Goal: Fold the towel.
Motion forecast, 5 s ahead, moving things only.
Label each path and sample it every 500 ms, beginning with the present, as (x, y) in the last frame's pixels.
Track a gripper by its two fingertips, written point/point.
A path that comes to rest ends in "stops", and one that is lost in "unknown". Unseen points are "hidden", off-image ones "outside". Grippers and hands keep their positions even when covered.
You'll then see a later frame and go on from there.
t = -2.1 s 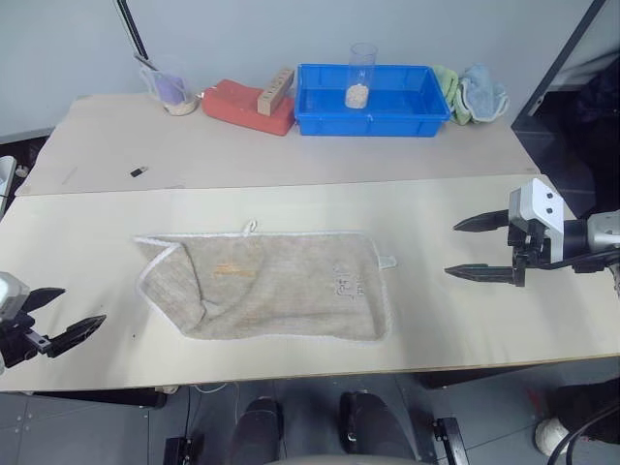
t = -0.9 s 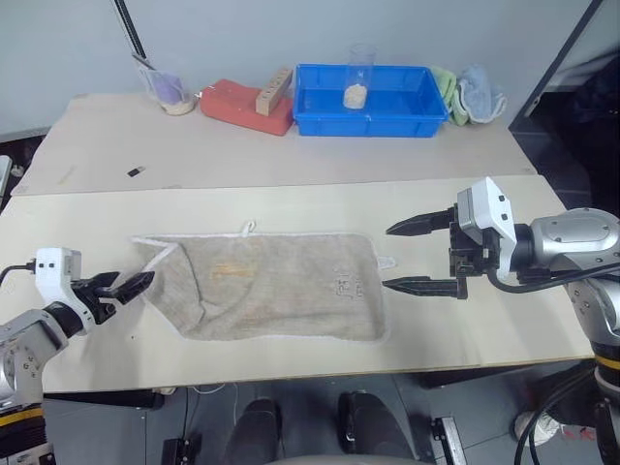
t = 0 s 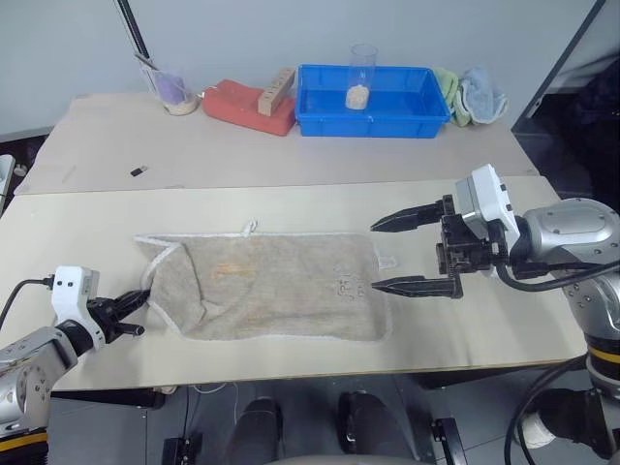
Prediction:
beige towel: (267, 286) (266, 286) (264, 286) (264, 286) (264, 283) (274, 241) (282, 248) (290, 258) (298, 276) (303, 271) (305, 262)
left gripper: (148, 291)/(151, 291) (133, 280)/(135, 281) (137, 269)/(139, 271) (138, 269)/(139, 271) (136, 273)/(137, 275) (140, 196)/(140, 198) (140, 227)/(140, 229) (142, 262)/(142, 264) (149, 297)/(150, 299) (160, 272)/(161, 274) (177, 239)/(180, 241)
right gripper: (370, 229)/(371, 285) (361, 243)/(365, 300) (370, 283)/(376, 333) (370, 301)/(373, 340) (383, 302)/(382, 311) (410, 200)/(410, 203) (422, 235)/(421, 241) (435, 272)/(433, 280) (448, 298)/(442, 307) (446, 268)/(438, 277) (452, 238)/(434, 251)

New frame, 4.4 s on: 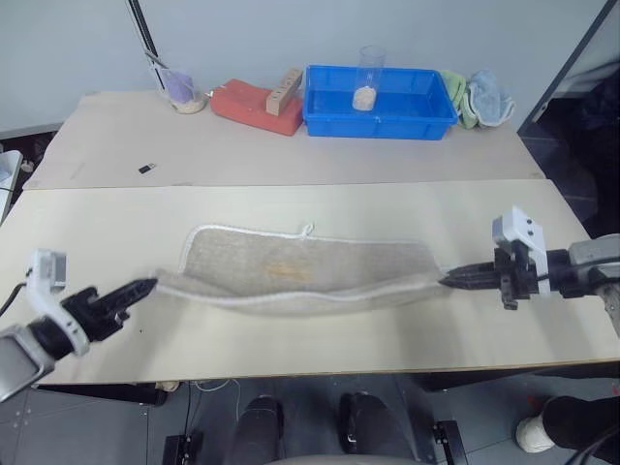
beige towel: (302, 272) (304, 264) (306, 256) (306, 256) (306, 256) (315, 253) (346, 243) (313, 250) stops
left gripper: (157, 279)/(157, 281) (173, 246)/(176, 248) (190, 213)/(196, 215) (237, 239)/(251, 284) (281, 258)/(277, 318) (284, 264)/(279, 323) (282, 255)/(282, 312) (280, 243)/(283, 301) (241, 250)/(260, 281) (196, 262)/(231, 260) (221, 264)/(237, 264)
right gripper: (445, 274)/(439, 282) (451, 244)/(434, 256) (457, 213)/(430, 231) (450, 248)/(418, 264) (438, 252)/(412, 261) (433, 246)/(426, 248) (443, 217)/(440, 219) (354, 239)/(351, 242) (337, 232)/(327, 249) (343, 216)/(329, 254) (355, 217)/(349, 261)

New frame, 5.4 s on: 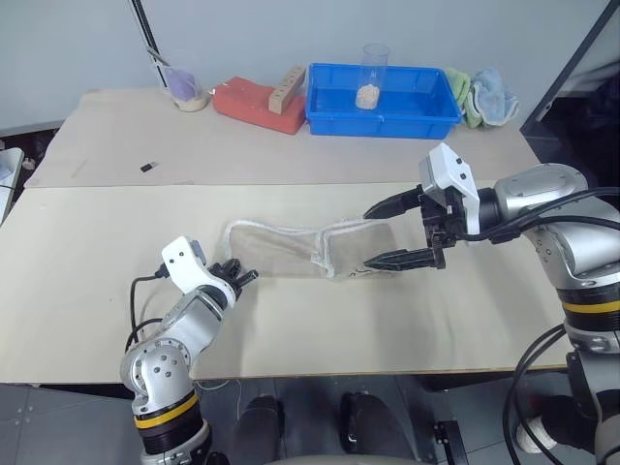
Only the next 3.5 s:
beige towel: (310, 250) (330, 249) (351, 248) (347, 248) (346, 248) (376, 227) (391, 217) (391, 217)
left gripper: (233, 261)/(238, 262) (309, 253)/(318, 262) (385, 246)/(397, 263) (313, 227)/(326, 271) (285, 227)/(291, 284) (277, 216)/(285, 274) (251, 210)/(267, 261) (216, 212)/(240, 257)
right gripper: (363, 216)/(363, 264) (397, 229)/(392, 275) (430, 241)/(420, 286) (401, 219)/(379, 250) (377, 230)/(361, 238) (402, 212)/(392, 214) (437, 178)/(415, 192) (455, 172)/(426, 200)

